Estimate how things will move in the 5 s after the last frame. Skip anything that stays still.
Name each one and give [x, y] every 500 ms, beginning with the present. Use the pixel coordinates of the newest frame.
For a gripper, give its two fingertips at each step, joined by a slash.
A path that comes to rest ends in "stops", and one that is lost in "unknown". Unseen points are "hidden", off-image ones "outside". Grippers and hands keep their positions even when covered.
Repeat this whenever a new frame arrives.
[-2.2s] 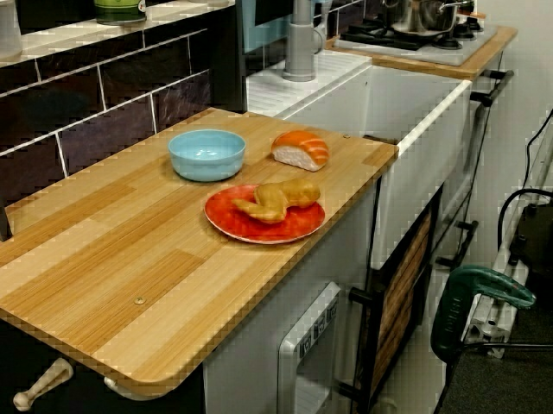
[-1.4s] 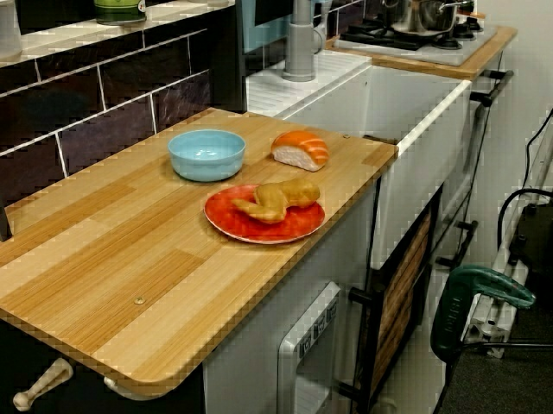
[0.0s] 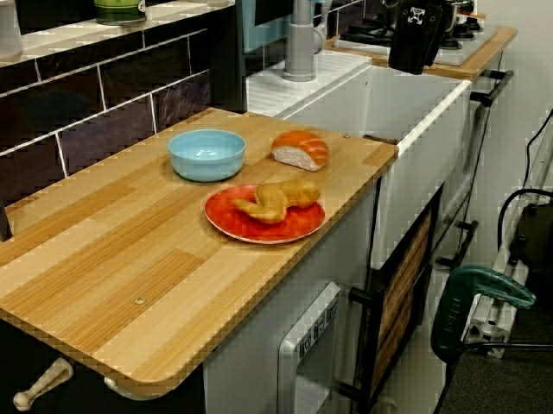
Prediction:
black robot gripper: [404, 71]/[418, 63] [405, 79]/[419, 68] [406, 87]/[421, 73] [379, 104]/[396, 89] [352, 121]/[371, 106] [325, 137]/[345, 122] [318, 145]/[339, 128] [316, 151]/[337, 132] [314, 157]/[334, 135] [311, 151]/[330, 131] [305, 158]/[324, 140]

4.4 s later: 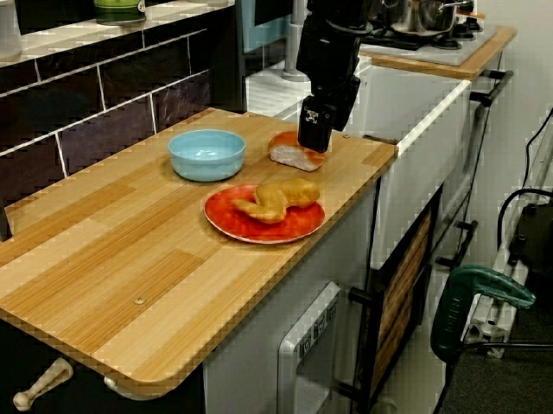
salmon sushi toy: [296, 151] [298, 150] [297, 144] [291, 129] [285, 113] [276, 102] [255, 107] [233, 112] [212, 117] [193, 132] [192, 135]
black robot gripper: [312, 149]/[331, 129] [306, 156]/[326, 139] [301, 155]/[320, 139] [296, 141]/[314, 126] [292, 127]/[309, 112] [284, 117]/[300, 103] [263, 121]/[278, 107] [241, 126]/[257, 111] [219, 130]/[235, 116] [235, 140]/[251, 118] [266, 148]/[279, 124]

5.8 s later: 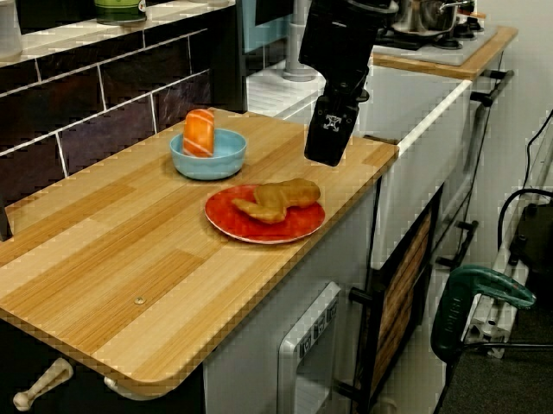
black robot gripper: [321, 162]/[328, 135] [320, 175]/[314, 144] [319, 184]/[301, 151] [317, 187]/[292, 155] [315, 190]/[282, 159] [309, 193]/[271, 164] [301, 197]/[260, 169] [300, 200]/[261, 173] [301, 205]/[261, 178] [301, 210]/[262, 183] [300, 210]/[263, 184]

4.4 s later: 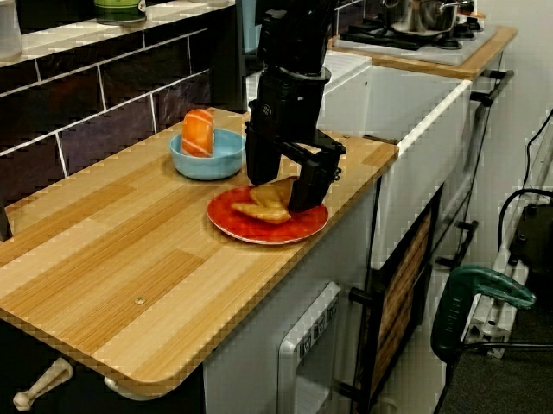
black robot gripper: [302, 210]/[262, 183] [300, 210]/[263, 184] [299, 210]/[264, 185] [299, 209]/[266, 184] [305, 200]/[268, 173] [312, 191]/[270, 162] [308, 184]/[268, 155] [305, 198]/[266, 170] [304, 208]/[266, 181] [305, 210]/[270, 185] [306, 212]/[273, 188]

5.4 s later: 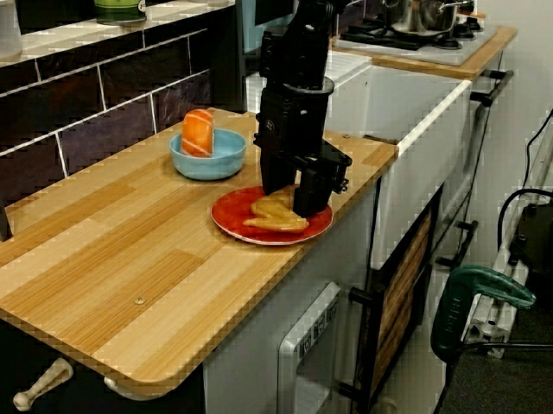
toy chicken wing: [280, 208] [279, 178] [279, 148] [281, 124] [291, 130] [294, 146] [290, 149] stops
black robot gripper: [307, 214]/[276, 191] [304, 187]/[285, 168] [301, 160]/[293, 145] [300, 137]/[302, 126] [306, 143]/[311, 131] [308, 159]/[314, 145] [304, 159]/[313, 141] [295, 143]/[302, 123] [288, 137]/[289, 116] [285, 147]/[271, 124] [280, 154]/[257, 130]

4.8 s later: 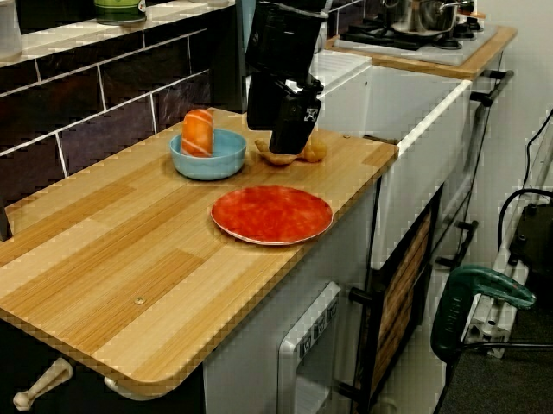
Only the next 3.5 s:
salmon sushi toy: [198, 135] [198, 135] [198, 135] [198, 135] [198, 135] [199, 136] [206, 138] [212, 140]
light blue bowl: [208, 154] [208, 154] [208, 154] [208, 154] [208, 154] [209, 154] [214, 157] [219, 159]
black robot gripper: [283, 153]/[261, 129] [274, 155]/[251, 132] [264, 158]/[240, 135] [254, 161]/[230, 137] [251, 168]/[226, 144] [248, 175]/[225, 152] [244, 176]/[229, 159] [240, 177]/[233, 167]

